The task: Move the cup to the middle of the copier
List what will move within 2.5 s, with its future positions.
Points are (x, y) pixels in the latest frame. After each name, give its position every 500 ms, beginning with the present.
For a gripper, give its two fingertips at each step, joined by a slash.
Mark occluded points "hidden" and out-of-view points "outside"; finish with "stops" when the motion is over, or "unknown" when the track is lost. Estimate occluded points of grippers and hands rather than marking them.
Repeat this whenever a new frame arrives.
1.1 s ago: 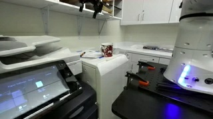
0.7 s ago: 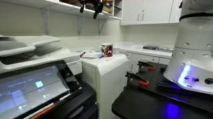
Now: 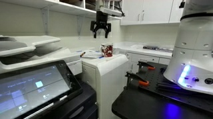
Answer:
red and white patterned mug: (107, 50) (107, 50) (107, 50) (104, 48) (100, 47) (97, 45)
gripper: (105, 38)/(95, 38) (106, 43)/(95, 43) (105, 46)/(94, 47) (102, 49)/(97, 49) (99, 48)/(98, 48) (93, 44)/(92, 44)

